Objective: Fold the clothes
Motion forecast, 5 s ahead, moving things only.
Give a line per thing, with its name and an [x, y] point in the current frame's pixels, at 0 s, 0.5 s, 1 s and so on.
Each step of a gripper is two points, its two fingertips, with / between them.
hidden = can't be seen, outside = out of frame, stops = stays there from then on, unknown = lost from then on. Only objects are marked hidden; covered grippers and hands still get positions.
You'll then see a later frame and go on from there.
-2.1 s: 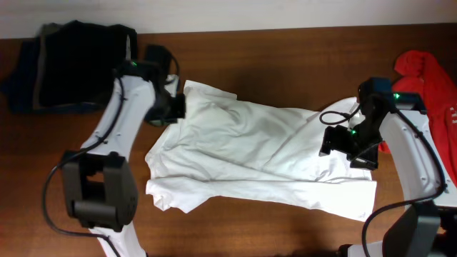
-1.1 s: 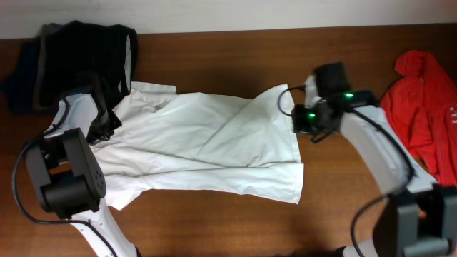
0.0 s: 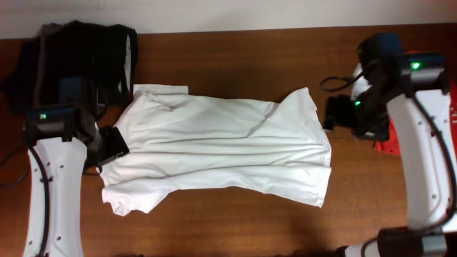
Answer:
white t-shirt: [213, 146] [213, 146] [214, 147] [231, 156] [233, 156] [233, 156] [233, 156] [233, 156] [232, 157] [232, 159] [224, 153]
robot's left gripper: [89, 166]/[119, 151] [100, 187]/[133, 169] [87, 200]/[113, 173] [108, 191]/[136, 170] [138, 204]/[169, 193] [146, 215]/[172, 205] [149, 213]/[174, 203] [151, 217]/[163, 213] [156, 228]/[156, 228] [165, 170]/[176, 167] [144, 141]/[145, 140]
robot's right gripper: [322, 128]/[358, 136] [284, 198]/[318, 203] [300, 196]/[325, 209] [348, 176]/[357, 182] [336, 169]/[368, 189] [333, 167]/[364, 186] [333, 166]/[363, 186] [333, 167]/[364, 186] [333, 166]/[364, 186] [336, 170]/[357, 183] [321, 156]/[321, 156]

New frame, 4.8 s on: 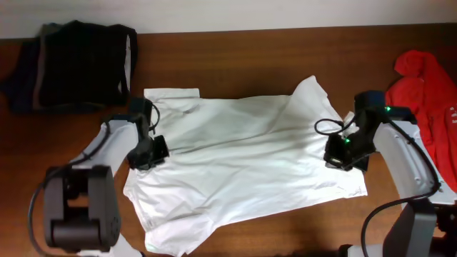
white t-shirt: [232, 160] [214, 145] [212, 143] [212, 143] [212, 143] [213, 145] [216, 146] [218, 142] [222, 137] stops
robot's left gripper: [155, 162]/[160, 161] [145, 101]/[147, 100] [105, 90]/[135, 81] [80, 173]/[112, 153] [113, 203]/[127, 193] [123, 197]/[123, 197] [116, 192]/[116, 192] [104, 160]/[104, 160] [130, 129]/[130, 129] [141, 132]/[142, 132] [149, 143]/[149, 143]
robot's right gripper: [327, 165]/[327, 165] [320, 155]/[322, 156] [310, 156]/[342, 170] [307, 184]/[339, 198] [307, 173]/[337, 188] [313, 200]/[328, 211] [342, 183]/[343, 184] [350, 166]/[350, 167] [340, 144]/[340, 144] [325, 140]/[327, 140] [308, 163]/[309, 163]

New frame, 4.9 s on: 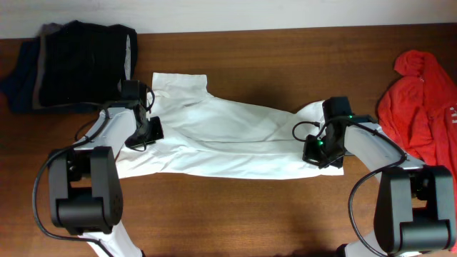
white t-shirt: [222, 137] [219, 148] [216, 160] [216, 163] [216, 165] [216, 165] [216, 165] [217, 164] [221, 166] [228, 172] [236, 178]
robot's left gripper: [150, 138]/[150, 138] [145, 183]/[145, 183] [146, 156]/[146, 156] [146, 157]/[147, 156] [129, 81]/[152, 80] [130, 101]/[147, 99] [140, 96]/[141, 96] [142, 104]/[142, 104] [125, 150]/[125, 150] [142, 190]/[146, 189] [166, 169]/[166, 169]
robot's right gripper: [309, 161]/[309, 161] [311, 183]/[311, 184] [317, 155]/[317, 155] [325, 194]/[325, 194] [320, 177]/[352, 192] [334, 131]/[369, 147] [303, 111]/[322, 116] [317, 123]/[318, 123] [351, 132]/[352, 132] [347, 130]/[369, 138] [324, 138]/[324, 138]

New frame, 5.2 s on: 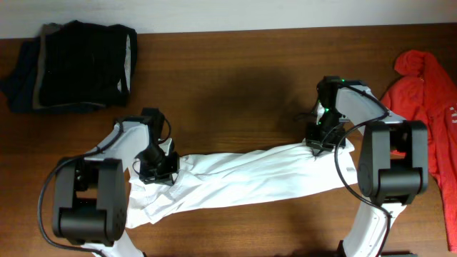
white t-shirt: [239, 180] [227, 180] [215, 180] [211, 180] [212, 180] [209, 180] stops
robot's left gripper: [171, 180]/[171, 180] [105, 153]/[106, 153] [93, 149]/[126, 134] [99, 152]/[131, 136] [113, 150]/[145, 136] stops
robot's right gripper: [315, 154]/[316, 154] [332, 148]/[351, 156] [310, 175]/[326, 184] [346, 161]/[347, 161] [276, 165]/[276, 165] [240, 180]/[243, 180] [239, 172]/[273, 170] [261, 165]/[267, 165] [257, 163]/[272, 165] [268, 163]/[268, 163] [242, 169]/[242, 169]

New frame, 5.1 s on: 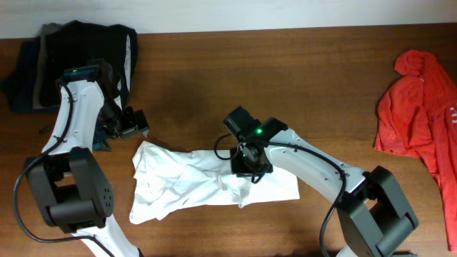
white t-shirt: [208, 181] [208, 181] [208, 181] [208, 181] [208, 181] [207, 182] [214, 179] [228, 179] [235, 179] [239, 179] [243, 178]
robot's left gripper: [113, 148]/[145, 135] [113, 149]/[145, 136] [114, 149]/[146, 136] [103, 167]/[138, 152] [123, 192]/[152, 177] [140, 188]/[140, 188] [171, 165]/[171, 165] [222, 159]/[222, 159] [264, 175]/[282, 180] [259, 158]/[259, 158] [251, 127]/[262, 129]
robot's right gripper: [239, 172]/[246, 172] [255, 180]/[255, 180] [256, 159]/[281, 160] [324, 133]/[358, 145] [318, 142]/[350, 154] [317, 128]/[348, 140] stops

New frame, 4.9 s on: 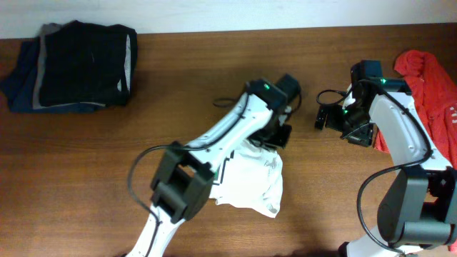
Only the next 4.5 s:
white t-shirt: [243, 178] [242, 178] [241, 180] [240, 179] [225, 157] [190, 103] [137, 60] [108, 47] [86, 54] [64, 61]
robot's left gripper: [272, 151]/[273, 152] [219, 163]/[224, 164] [216, 187]/[222, 188] [172, 162]/[205, 161] [207, 179]/[221, 178] [166, 104]/[167, 104] [102, 61]/[103, 61] [95, 36]/[96, 35] [37, 67]/[40, 65] [63, 57]/[63, 57]

